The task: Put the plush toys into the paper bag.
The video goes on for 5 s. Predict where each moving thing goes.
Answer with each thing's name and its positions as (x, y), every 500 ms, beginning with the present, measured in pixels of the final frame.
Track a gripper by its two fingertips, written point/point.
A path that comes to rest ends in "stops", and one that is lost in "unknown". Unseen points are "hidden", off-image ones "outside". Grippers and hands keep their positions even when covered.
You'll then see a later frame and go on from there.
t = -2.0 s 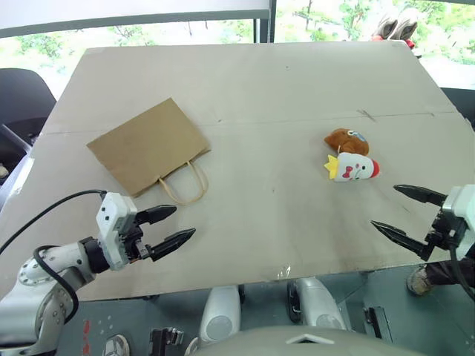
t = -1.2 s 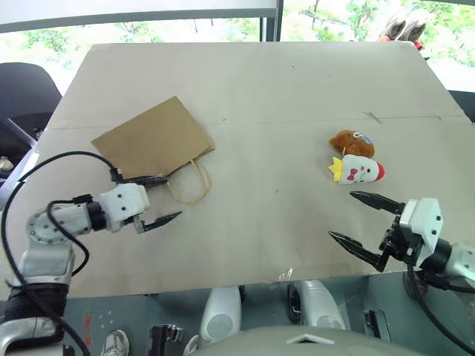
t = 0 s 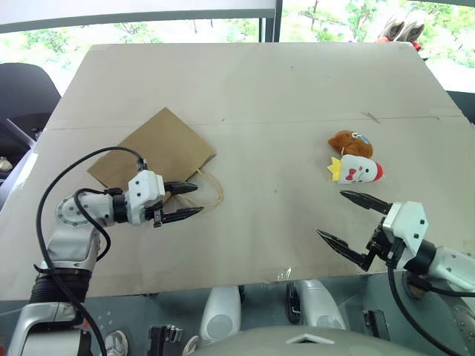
brown paper bag: (153, 158) (167, 168) (213, 179) (223, 166) (227, 148) (225, 147) (223, 145) (224, 146) (229, 151) (230, 154) (226, 154)
white plush toy with yellow crown: (354, 168) (354, 168) (354, 168) (354, 168) (354, 168) (353, 165) (353, 162) (330, 162) (268, 163) (227, 163) (225, 162)
left gripper: (198, 187)/(203, 208) (222, 181)/(224, 185) (269, 151)/(271, 154) (274, 105)/(276, 108) (229, 87)/(231, 89) (230, 94)/(232, 96) (230, 102)/(233, 104) (235, 109)/(237, 112) (242, 117)/(244, 120) (236, 119)/(239, 122) (233, 109)/(236, 111)
right gripper: (340, 192)/(316, 230) (314, 187)/(298, 214) (249, 180)/(247, 184) (239, 171)/(235, 182) (235, 157)/(227, 171) (280, 154)/(274, 167) (326, 150)/(321, 164) (323, 149)/(318, 166) (264, 149)/(260, 170) (265, 140)/(256, 176) (339, 119)/(319, 145)

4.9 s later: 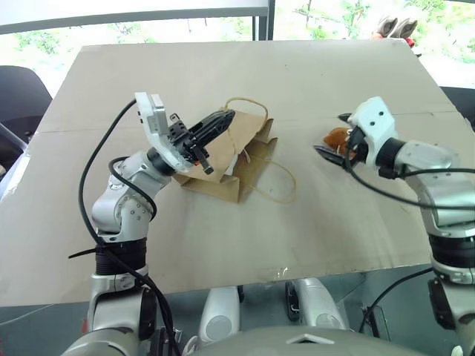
brown paper bag: (226, 154) (226, 152) (222, 153) (218, 155) (213, 154) (212, 151) (210, 148) (249, 139) (243, 146) stops
white plush toy with yellow crown: (225, 162) (224, 159) hidden hidden hidden hidden hidden hidden (251, 157) (251, 156) hidden
brown plush toy: (346, 142) (350, 138) (302, 150) (254, 163) (229, 164) (228, 159) (227, 155) (258, 125) (255, 136) (256, 135) hidden
left gripper: (232, 110)/(235, 112) (236, 106)/(238, 108) (234, 110)/(237, 113) (232, 115)/(235, 117) (219, 101)/(222, 104) (206, 89)/(209, 92) (203, 89)/(206, 92) (189, 70)/(192, 73) (208, 91)/(217, 97) (214, 135)/(226, 152) (217, 150)/(237, 172)
right gripper: (338, 116)/(313, 146) (344, 130)/(340, 140) (305, 140)/(300, 158) (266, 150)/(260, 176) (281, 167)/(267, 188) (281, 177)/(273, 184) (276, 162)/(275, 165) (297, 62)/(292, 67) (325, 126)/(307, 140) (284, 153)/(277, 160) (251, 161)/(249, 167)

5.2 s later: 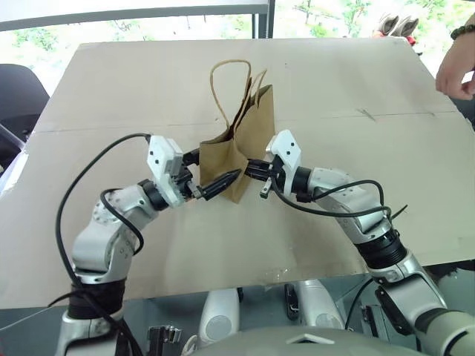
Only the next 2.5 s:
brown paper bag: (240, 145) (244, 144) (249, 145) (253, 145) (273, 150) (277, 152)
left gripper: (217, 148)/(241, 171) (222, 150)/(241, 168) (226, 151)/(239, 163) (229, 151)/(237, 157) (239, 142)/(245, 152) (209, 165)/(218, 183)
right gripper: (240, 159)/(238, 165) (242, 161)/(240, 167) (245, 164)/(243, 169) (247, 166)/(245, 171) (338, 174)/(319, 199) (391, 177)/(362, 213)

